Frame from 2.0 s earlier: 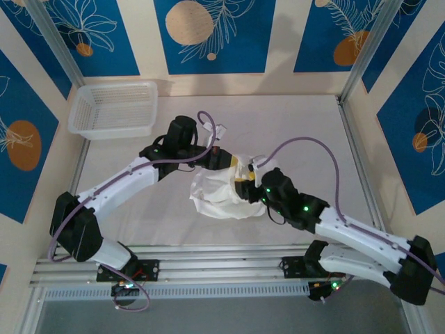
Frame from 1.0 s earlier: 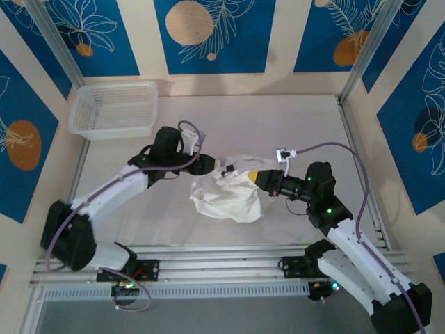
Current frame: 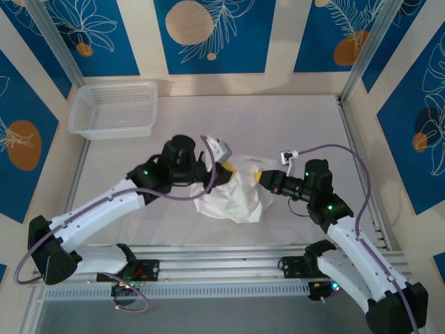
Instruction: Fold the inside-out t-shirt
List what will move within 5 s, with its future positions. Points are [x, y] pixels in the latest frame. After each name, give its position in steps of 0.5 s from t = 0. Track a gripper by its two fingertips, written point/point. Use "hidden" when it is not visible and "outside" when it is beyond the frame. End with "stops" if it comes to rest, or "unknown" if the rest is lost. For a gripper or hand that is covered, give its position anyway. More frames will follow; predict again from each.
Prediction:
robot's left gripper: [235, 172]/[235, 172] [240, 162]/[240, 162] [236, 158]/[236, 159] [221, 155]/[222, 155] [191, 160]/[196, 161] [168, 153]/[175, 153] [173, 156]/[181, 156] [223, 176]/[231, 182] [236, 173]/[246, 184] [242, 171]/[251, 181] [235, 164]/[235, 164]
robot's right gripper: [256, 174]/[257, 175] [262, 178]/[267, 172] [232, 175]/[232, 174] [240, 175]/[248, 170] [222, 197]/[235, 192] [208, 188]/[223, 181] [224, 183]/[224, 183] [255, 180]/[255, 180] [252, 182]/[252, 181] [252, 182]/[252, 182] [265, 179]/[266, 179]

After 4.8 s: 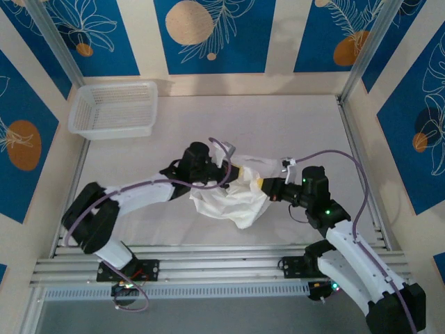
robot's right gripper: [259, 181]/[260, 181] [262, 185]/[268, 186] [237, 180]/[250, 176] [232, 179]/[248, 172] [240, 170]/[252, 166] [266, 187]/[270, 186] [234, 183]/[248, 179] [242, 168]/[255, 165] [254, 178]/[259, 177] [242, 180]/[256, 178] [238, 186]/[244, 184]

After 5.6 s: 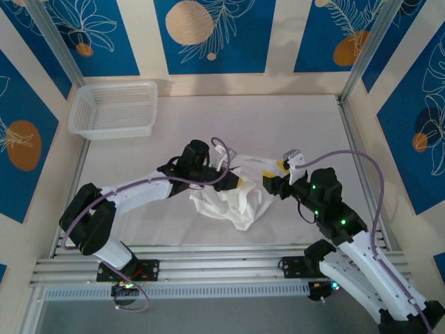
white t-shirt: [235, 190] [235, 190] [235, 190] [238, 180] [241, 174] [240, 180] [238, 188] [236, 194] [235, 192] stops
robot's left gripper: [242, 183]/[243, 183] [242, 185]/[242, 185] [243, 185]/[243, 185] [221, 162]/[230, 175] [231, 197]/[245, 208] [220, 151]/[220, 151] [219, 141]/[219, 141] [225, 155]/[227, 156] [203, 152]/[223, 157] [202, 169]/[220, 179] [235, 186]/[248, 199]
robot's right gripper: [263, 172]/[277, 163] [258, 194]/[264, 180] [248, 190]/[249, 190] [252, 121]/[252, 121] [263, 128]/[264, 128] [302, 120]/[302, 120] [318, 143]/[318, 143] [254, 172]/[269, 170] [214, 222]/[227, 211] [255, 192]/[255, 192] [250, 196]/[251, 196]

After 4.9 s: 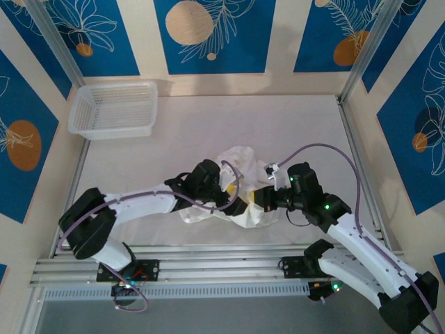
robot's left gripper: [233, 189]/[246, 204] [244, 182]/[248, 187] [244, 201]/[248, 209] [231, 207]/[242, 207] [229, 212]/[245, 204] [229, 206]/[230, 205] [233, 202]/[233, 202] [232, 193]/[232, 193] [216, 182]/[216, 182] [209, 171]/[220, 183] [228, 178]/[228, 178]
robot's right gripper: [252, 194]/[252, 194] [251, 197]/[251, 197] [272, 196]/[278, 197] [247, 188]/[262, 187] [253, 197]/[254, 197] [265, 184]/[266, 184] [252, 194]/[267, 191] [245, 198]/[253, 192] [247, 179]/[247, 179] [241, 183]/[242, 182] [238, 187]/[238, 187]

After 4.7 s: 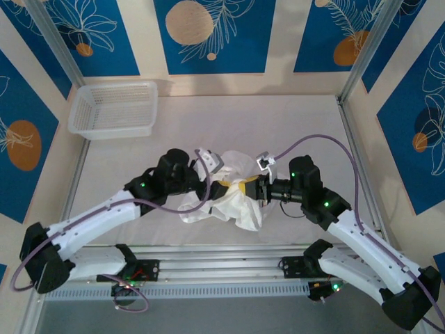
robot's left gripper: [219, 169]/[229, 183] [229, 177]/[229, 177] [231, 176]/[231, 176] [227, 167]/[227, 167] [214, 166]/[220, 169] [243, 184]/[245, 187] [241, 181]/[247, 187] [240, 181]/[240, 181] [236, 168]/[236, 168] [240, 173]/[240, 173] [233, 171]/[233, 171]
robot's right gripper: [240, 184]/[240, 184] [242, 186]/[243, 186] [240, 195]/[251, 187] [237, 186]/[237, 185] [247, 177]/[247, 177] [249, 177]/[250, 177] [249, 177]/[250, 178] [250, 178]/[250, 178] [255, 188]/[262, 187] [245, 179]/[258, 168] [254, 162]/[255, 160]

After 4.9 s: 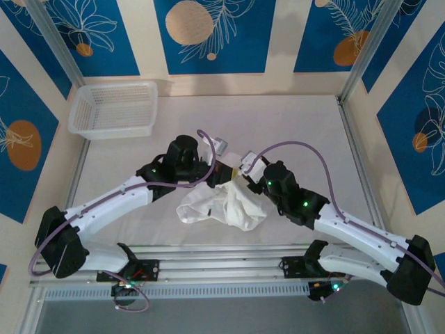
robot's left gripper: [236, 173]/[236, 173] [217, 168]/[221, 170] [223, 166]/[231, 172] [236, 179]/[241, 182] [238, 189]/[238, 189] [209, 150]/[210, 150] [204, 167]/[206, 168] [221, 167]/[228, 174] [224, 157]/[237, 166] [223, 155]/[234, 161] [229, 158]/[229, 158]
robot's right gripper: [247, 166]/[255, 159] [248, 170]/[248, 170] [254, 167]/[254, 167] [252, 166]/[252, 166] [252, 166]/[252, 166] [261, 172]/[261, 172] [255, 158]/[256, 158] [254, 159]/[255, 159] [250, 162]/[250, 162] [251, 164]/[251, 164] [259, 169]/[261, 169]

